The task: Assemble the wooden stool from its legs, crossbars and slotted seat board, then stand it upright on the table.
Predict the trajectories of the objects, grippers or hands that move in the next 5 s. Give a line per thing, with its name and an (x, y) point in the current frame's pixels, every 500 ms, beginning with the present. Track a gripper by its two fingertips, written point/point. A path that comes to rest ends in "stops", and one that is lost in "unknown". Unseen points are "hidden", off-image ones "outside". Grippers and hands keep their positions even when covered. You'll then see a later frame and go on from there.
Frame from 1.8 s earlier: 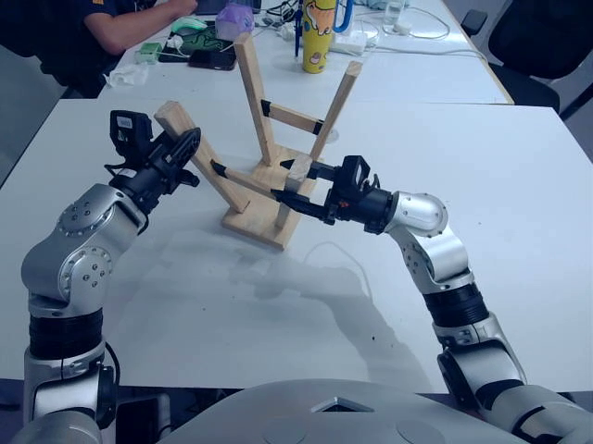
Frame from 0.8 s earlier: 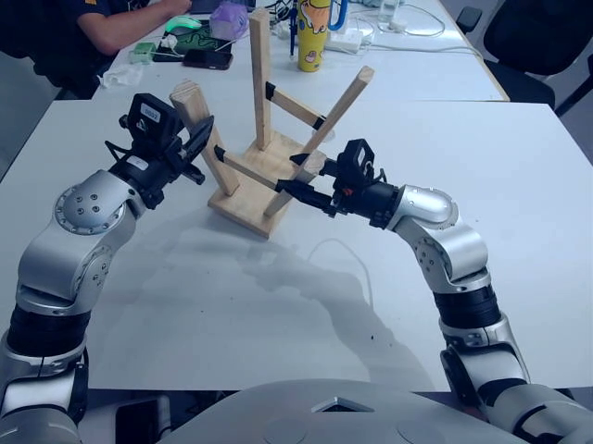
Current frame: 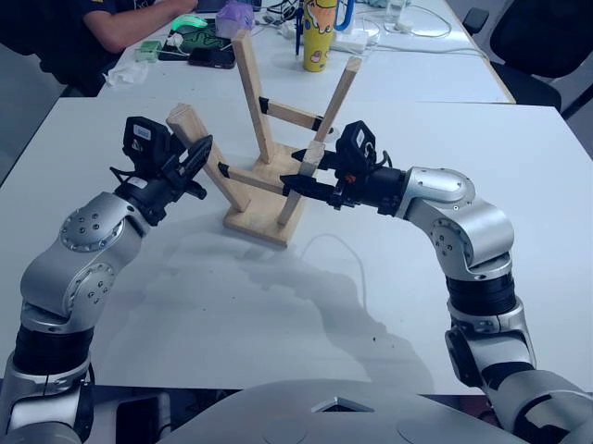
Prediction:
left gripper: (182, 135)/(212, 135) (186, 139)/(216, 140) (186, 139)/(216, 141) (179, 116)/(209, 120) (172, 94)/(203, 100) (158, 61)/(190, 67) (125, 0)/(162, 0) outside (227, 124)/(235, 122) (162, 89)/(171, 87) (97, 54)/(106, 51)
right gripper: (280, 179)/(292, 154) (284, 182)/(295, 158) (284, 183)/(294, 159) (287, 177)/(300, 153) (291, 171)/(306, 147) (298, 133)/(317, 114) (313, 0)/(338, 0) outside (295, 88)/(298, 83) (296, 134)/(299, 130) (298, 180)/(300, 176)

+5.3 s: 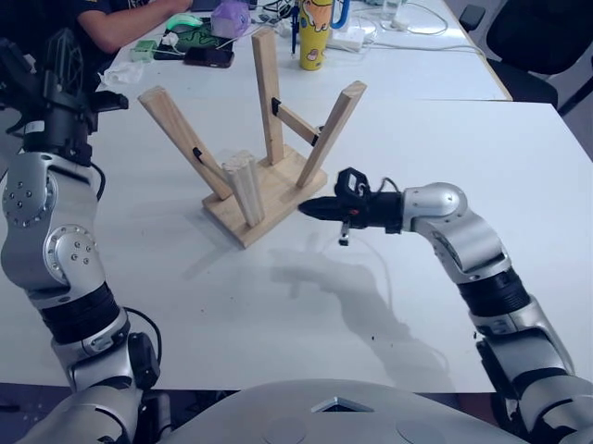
wooden stool: (259, 155) (265, 154) (255, 154) (260, 161) (268, 166) (282, 171) (283, 171) (284, 171) (284, 170) (285, 172) (281, 156)
left gripper: (57, 33)/(68, 30) (163, 245)/(170, 245) (209, 222)/(215, 223) (207, 213)/(212, 215) (207, 208)/(212, 210) (219, 215)/(223, 217) (219, 220)/(224, 222) (220, 225)/(225, 227) (221, 226)/(225, 228) (220, 228)/(225, 230) (211, 206)/(215, 208)
right gripper: (298, 208)/(300, 204) (347, 176)/(349, 172) (325, 179)/(328, 176) (328, 208)/(331, 205) (333, 233)/(335, 230) (345, 243)/(347, 239) (346, 238)/(348, 234) (347, 229)/(349, 226) (350, 231)/(352, 227) (350, 238)/(351, 235) (352, 216)/(354, 212)

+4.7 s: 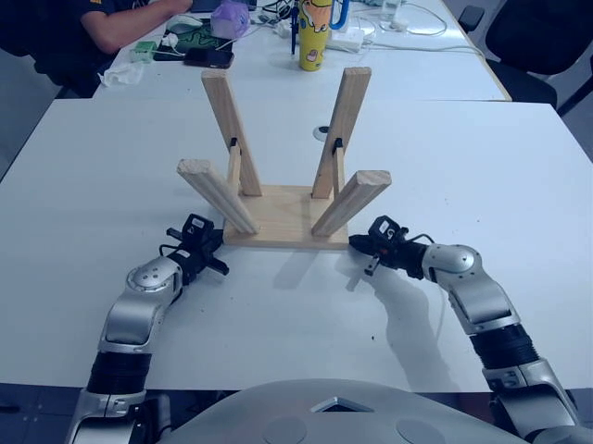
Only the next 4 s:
wooden stool: (285, 173) (279, 145) (279, 153) (279, 159) (278, 159) (274, 144) (268, 103) (270, 110) (219, 123)
left gripper: (220, 229)/(224, 231) (205, 191)/(209, 193) (203, 202)/(208, 205) (204, 212)/(209, 215) (214, 212)/(218, 215) (211, 199)/(215, 201) (193, 156)/(199, 159) (176, 91)/(183, 93) (202, 76)/(210, 78)
right gripper: (348, 241)/(350, 238) (355, 199)/(357, 195) (355, 199)/(357, 196) (353, 200)/(355, 197) (345, 204)/(348, 200) (342, 193)/(345, 189) (352, 125)/(355, 121) (362, 92)/(366, 87) (355, 102)/(360, 98)

